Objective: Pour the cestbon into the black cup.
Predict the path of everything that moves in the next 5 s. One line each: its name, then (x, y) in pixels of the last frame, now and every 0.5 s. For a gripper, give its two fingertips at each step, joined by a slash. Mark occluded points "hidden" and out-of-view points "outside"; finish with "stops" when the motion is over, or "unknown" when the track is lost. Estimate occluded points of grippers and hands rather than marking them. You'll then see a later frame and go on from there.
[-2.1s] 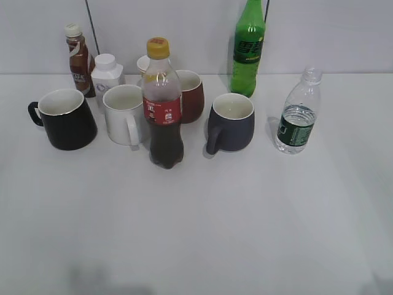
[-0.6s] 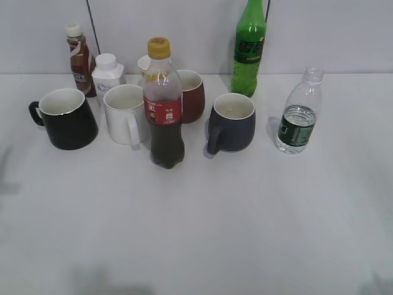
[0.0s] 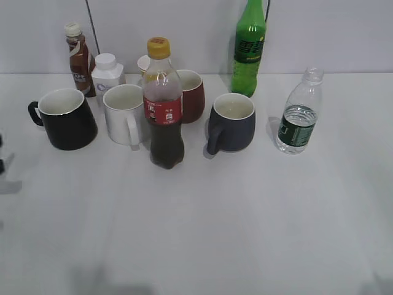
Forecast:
black mug: (65, 119) (65, 119) (73, 117) (74, 116) (57, 112) (51, 120) (63, 106) (81, 113) (104, 123) (142, 148) (163, 155)
clear water bottle with green label: (300, 112) (300, 112) (300, 112) (300, 112) (300, 112) (300, 112) (300, 112) (300, 110) (297, 100) (282, 72) (268, 78)
robot's left gripper: outside/(1, 138) (18, 118)/(32, 123) (45, 105)/(58, 110) (54, 102)/(57, 103) (33, 97)/(35, 98) (23, 105)/(26, 106) (32, 85)/(35, 86) (56, 87)/(58, 88) (74, 99)/(77, 101) (117, 118)/(120, 120) (154, 136)/(157, 138)
robot's right gripper: outside outside outside outside outside outside (313, 119)/(349, 113) (290, 130)/(322, 126) (282, 114)/(306, 111) (267, 88)/(292, 68) (245, 102)/(258, 70)

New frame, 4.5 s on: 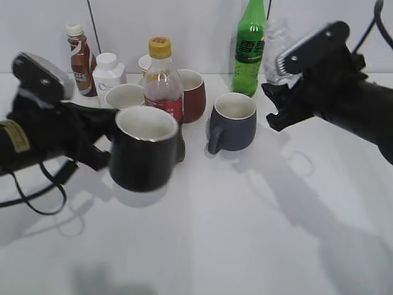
black mug: (141, 147) (162, 155) (182, 162) (187, 164) (187, 165) (184, 159) (112, 119) (69, 104) (64, 107) (65, 118) (65, 122)
clear water bottle with green label: (283, 72) (268, 78) (253, 85) (250, 86) (249, 86) (249, 85) (312, 71) (344, 72) (332, 87) (322, 109) (321, 114)
robot's left gripper: (115, 117)/(117, 119) (154, 136)/(156, 138) (160, 129)/(163, 131) (160, 129)/(163, 131) (160, 130)/(163, 132) (159, 128)/(162, 131) (87, 104)/(90, 106) outside (30, 88)/(33, 89) (37, 109)/(40, 110) (32, 120)/(41, 121)
robot's right gripper: (268, 89)/(293, 70) (245, 102)/(259, 71) (244, 99)/(249, 66) (247, 76)/(248, 42) (248, 68)/(247, 35) (240, 104)/(251, 71) (293, 76)/(322, 61) (316, 82)/(343, 77) (309, 94)/(334, 90) (302, 115)/(326, 110) (300, 121)/(324, 116)

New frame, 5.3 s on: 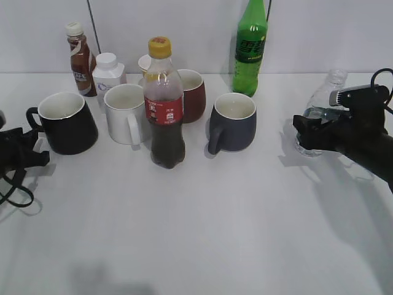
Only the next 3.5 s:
robot's left gripper: (28, 131)/(41, 132) outside/(15, 121) outside outside stops
robot's right gripper: (297, 121)/(327, 115) (312, 76)/(348, 70) outside outside outside stops

